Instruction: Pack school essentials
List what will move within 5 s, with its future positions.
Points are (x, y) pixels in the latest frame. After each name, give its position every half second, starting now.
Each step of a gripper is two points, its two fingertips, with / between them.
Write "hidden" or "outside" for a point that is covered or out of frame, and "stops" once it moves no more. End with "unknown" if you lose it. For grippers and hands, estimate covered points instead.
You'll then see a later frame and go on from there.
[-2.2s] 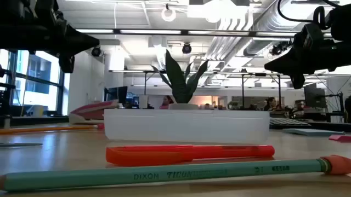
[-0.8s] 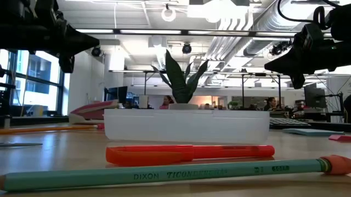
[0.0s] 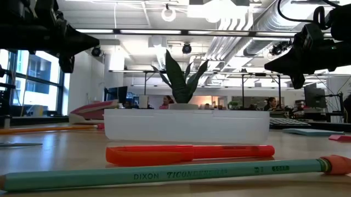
robot's right gripper: (264, 68)/(264, 68) (264, 68)/(264, 68) (264, 68)/(264, 68) (264, 68)/(264, 68) (263, 70)/(263, 70) (266, 74)/(266, 74) (293, 75)/(293, 75) (295, 87)/(307, 94) (293, 86)/(321, 99) (292, 105)/(324, 111) (292, 121)/(324, 123)

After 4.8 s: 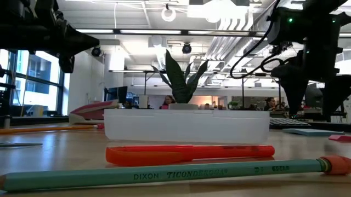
blue sticky note pad: (313, 132) (313, 132) (312, 132) (309, 129) (284, 111) (242, 66) (217, 47) (217, 84) (219, 100) (223, 103) (222, 106)
robot's right gripper: (292, 116)/(325, 119) (294, 129)/(326, 129) (295, 137)/(327, 135) (297, 138)/(321, 136) (271, 114)/(287, 116) (230, 63)/(235, 74) (208, 32)/(208, 54) (222, 94)/(215, 101) (219, 108)/(214, 111) (225, 110)/(219, 114) (224, 112)/(219, 115)

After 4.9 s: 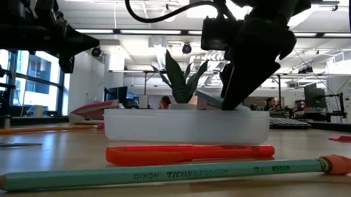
robot's left gripper: (98, 42)/(98, 42) (98, 42)/(98, 42) (98, 42)/(98, 42) (98, 42)/(98, 42) (98, 42)/(98, 42) (98, 48)/(98, 41) (96, 26)/(95, 14) (106, 44)/(109, 36) (104, 67)/(110, 62) (101, 99)/(110, 95) (102, 114)/(111, 112)
robot's right gripper: (224, 112)/(219, 115) (215, 88)/(217, 101) (196, 41)/(211, 61) (207, 4)/(222, 25) outside/(237, 12) outside/(249, 6) outside/(257, 15) (248, 2)/(259, 18) (249, 7)/(260, 22) (246, 11)/(257, 25) (243, 15)/(255, 28)

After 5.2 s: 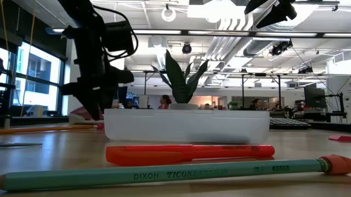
orange pencil with pink eraser cap: (49, 129) (49, 129) (50, 129) (72, 113) (126, 75) (162, 55) (172, 80) (173, 96) hidden hidden hidden
robot's left gripper: (101, 120)/(110, 119) (98, 130)/(106, 130) (99, 131)/(100, 131) (117, 112)/(118, 112) (163, 56)/(163, 55) (196, 30)/(196, 29) (213, 61)/(214, 60) (213, 77)/(214, 76) (212, 78)/(217, 71) (193, 40)/(196, 32) (155, 38)/(159, 32)
robot's right gripper: (243, 15)/(255, 28) (243, 15)/(255, 28) (243, 15)/(255, 28) (243, 15)/(255, 28) (243, 15)/(255, 28) (243, 15)/(256, 28) (242, 18)/(257, 30) (243, 18)/(257, 30) (243, 18)/(257, 30) (240, 13)/(250, 28) (266, 23)/(266, 41)

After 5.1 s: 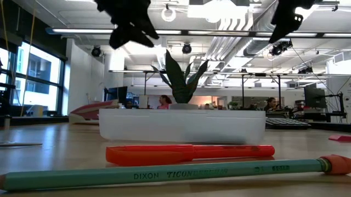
pink eraser: (342, 138) (342, 138) (342, 138) (342, 138) (343, 138) (343, 138) (343, 138) (345, 136) (330, 123) (270, 81) (220, 58)
robot's left gripper: (153, 47)/(157, 41) (148, 60)/(153, 54) (148, 60)/(153, 55) (149, 59)/(154, 54) (149, 59)/(154, 54) (150, 59)/(154, 53) (148, 61)/(152, 55) (134, 64)/(138, 60) (121, 60)/(125, 55) (115, 59)/(118, 54) (101, 60)/(103, 56)
robot's right gripper: (274, 27)/(271, 45) (333, 72)/(312, 83) outside/(324, 117) outside/(339, 140) outside outside outside outside (343, 129)/(337, 131) (262, 74)/(261, 79) (202, 58)/(203, 64)

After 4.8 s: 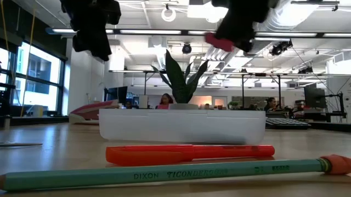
pink eraser: (219, 42) (220, 81) (220, 104) hidden hidden hidden hidden hidden hidden hidden hidden
robot's left gripper: (108, 60)/(110, 55) (92, 63)/(93, 59) (88, 63)/(89, 57) (81, 65)/(83, 54) (44, 58)/(42, 44) outside outside outside outside outside outside
robot's right gripper: (212, 39)/(212, 46) (211, 98)/(211, 101) (214, 103)/(217, 109) (198, 73)/(205, 82) (198, 40)/(206, 52) (198, 42)/(206, 54) (208, 46)/(214, 58) (211, 48)/(217, 59) (216, 51)/(222, 62) stops

